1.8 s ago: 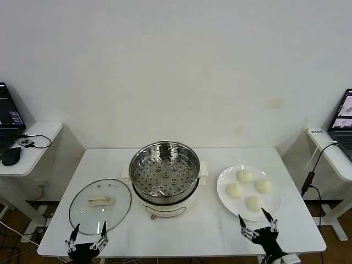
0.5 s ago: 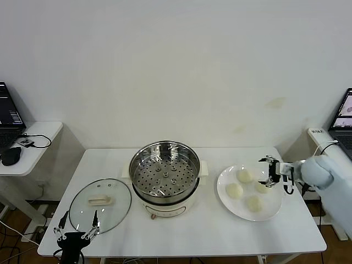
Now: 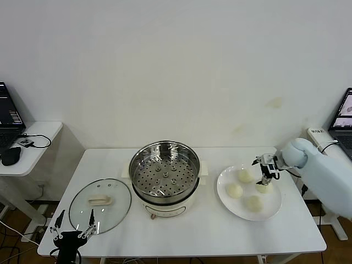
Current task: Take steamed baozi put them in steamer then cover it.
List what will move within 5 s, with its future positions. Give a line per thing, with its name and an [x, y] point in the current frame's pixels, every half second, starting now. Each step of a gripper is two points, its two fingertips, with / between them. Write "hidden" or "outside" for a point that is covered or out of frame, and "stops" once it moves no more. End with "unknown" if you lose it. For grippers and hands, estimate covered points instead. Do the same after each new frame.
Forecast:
white steamed baozi: [245, 176] [245, 176] [246, 175] [244, 164] [239, 147] [199, 132] [169, 145] [162, 153] stops
robot's left gripper: [63, 211]/[91, 210] [59, 212]/[88, 211] [59, 211]/[88, 210] [58, 211]/[87, 210] [63, 210]/[91, 209] [63, 210]/[90, 207] [63, 209]/[90, 206] [63, 209]/[90, 206] [63, 209]/[90, 205] [60, 207]/[87, 203] [55, 204]/[82, 201]
robot's right gripper: [253, 167]/[256, 184] [246, 167]/[250, 184] [244, 170]/[247, 183] [245, 168]/[248, 180] [237, 141]/[240, 154] [195, 127]/[202, 141] [165, 141]/[175, 152] [156, 152]/[168, 160] [155, 152]/[172, 160] [167, 136]/[182, 150] [216, 142]/[226, 161]

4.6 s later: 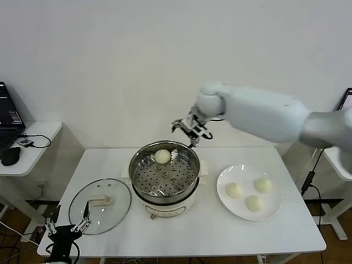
white steamed baozi: [234, 190] [234, 190] [234, 190] [234, 190] [234, 190] [234, 189] [222, 161] [195, 140] [167, 155] [148, 168] [146, 171]
robot's left gripper: [59, 206]/[86, 202] [54, 204]/[82, 201] [51, 207]/[79, 203] [50, 208]/[78, 204] [49, 209]/[77, 204] [48, 209]/[76, 204] [50, 206]/[78, 202] [51, 204]/[79, 200] [49, 201]/[77, 197] stops
robot's right gripper: [175, 134]/[189, 149] [224, 148]/[232, 167] [237, 169]/[243, 189] [237, 180]/[243, 199] [233, 183]/[238, 200] [234, 184]/[237, 198] [229, 157]/[232, 171] [194, 134]/[195, 150] [162, 149]/[162, 165] [149, 162]/[149, 178] [152, 158]/[152, 177]

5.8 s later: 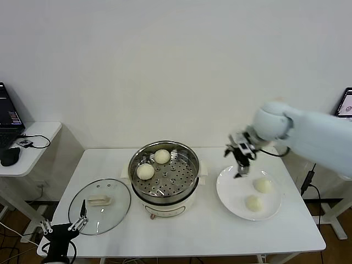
white steamed baozi: [254, 203] [254, 203] [254, 203] [254, 203] [254, 191] [252, 177] [217, 141] [175, 159] [165, 176] [163, 184] [162, 186]
robot's left gripper: [54, 203]/[83, 200] [51, 207]/[81, 203] [48, 208]/[78, 205] [47, 208]/[76, 204] [47, 208]/[77, 204] [49, 207]/[78, 203] [46, 206]/[76, 202] [41, 206]/[72, 201] [39, 206]/[70, 201] [40, 206]/[70, 201] [38, 203]/[68, 199]
robot's right gripper: [226, 159]/[234, 179] [253, 185]/[261, 205] [259, 192]/[267, 212] [252, 195]/[259, 214] [253, 195]/[257, 209] [250, 172]/[253, 187] [215, 135]/[219, 151] [172, 154]/[181, 168] [159, 173]/[173, 183] [155, 181]/[172, 191] [160, 165]/[178, 178]

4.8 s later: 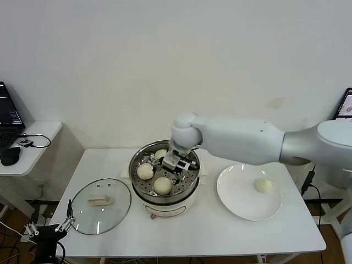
white steamed baozi: [263, 185] [263, 185] [263, 185] [263, 185] [264, 185] [264, 184] [264, 184] [257, 167] [227, 148] [202, 147] [189, 158]
robot's left gripper: [38, 205]/[68, 200] [37, 199]/[68, 195] [42, 195]/[72, 192] [41, 197]/[72, 194] [38, 197]/[69, 194] [37, 198]/[68, 195] [38, 199]/[69, 195] [40, 197]/[70, 193] stops
robot's right gripper: [155, 176]/[174, 187] [183, 150]/[198, 167] [236, 156]/[245, 176] [263, 170]/[269, 189] [264, 173]/[269, 191] [261, 178]/[265, 194] [264, 181]/[266, 193] [263, 170]/[266, 182] [232, 138]/[234, 151] [189, 140]/[189, 153] [180, 157]/[180, 170]

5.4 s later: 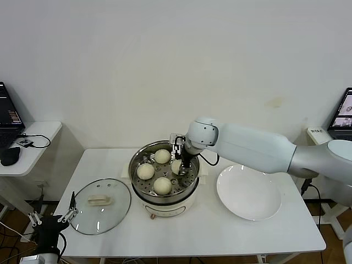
glass lid with cream handle: [100, 206] [100, 206] [100, 206] [100, 206] [100, 206] [100, 206] [100, 206] [100, 206] [99, 205] [96, 203] [83, 198]
robot's left gripper: [41, 195]/[72, 192] [39, 195]/[70, 191] [40, 196]/[70, 192] [46, 196]/[75, 195] [63, 187]/[81, 198] [82, 192]/[90, 206] [92, 186]/[97, 200] [93, 180]/[98, 194] [94, 184]/[97, 192] [95, 187]/[95, 189] [81, 181]/[82, 182]
robot's right gripper: [180, 161]/[180, 175] [182, 150]/[181, 170] [196, 135]/[186, 153] [233, 134]/[215, 146] [287, 170]/[264, 174] [308, 194]/[283, 195] [310, 204]/[285, 205] [308, 208]/[283, 209] [305, 209]/[281, 210] [302, 209]/[278, 210] [298, 210]/[274, 212]

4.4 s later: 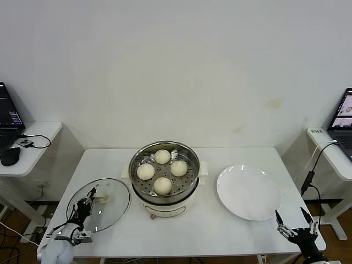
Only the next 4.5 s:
glass lid with cream handle: [98, 205] [85, 199] [80, 186] [88, 170] [124, 167] [146, 167] [164, 167] stops
robot's left gripper: [95, 187]/[96, 189] [85, 183]/[86, 184] [60, 167]/[61, 169] [78, 148]/[79, 149] [120, 145]/[120, 147] [145, 138]/[146, 140] [160, 141]/[161, 143] [163, 146]/[163, 148] stops
robot's right gripper: [303, 209]/[279, 210] [299, 210]/[275, 212] [294, 210]/[270, 213] [288, 211]/[264, 214] [282, 212]/[258, 215] [283, 214]/[258, 216] [281, 216]/[257, 218] [277, 218]/[254, 221] stops

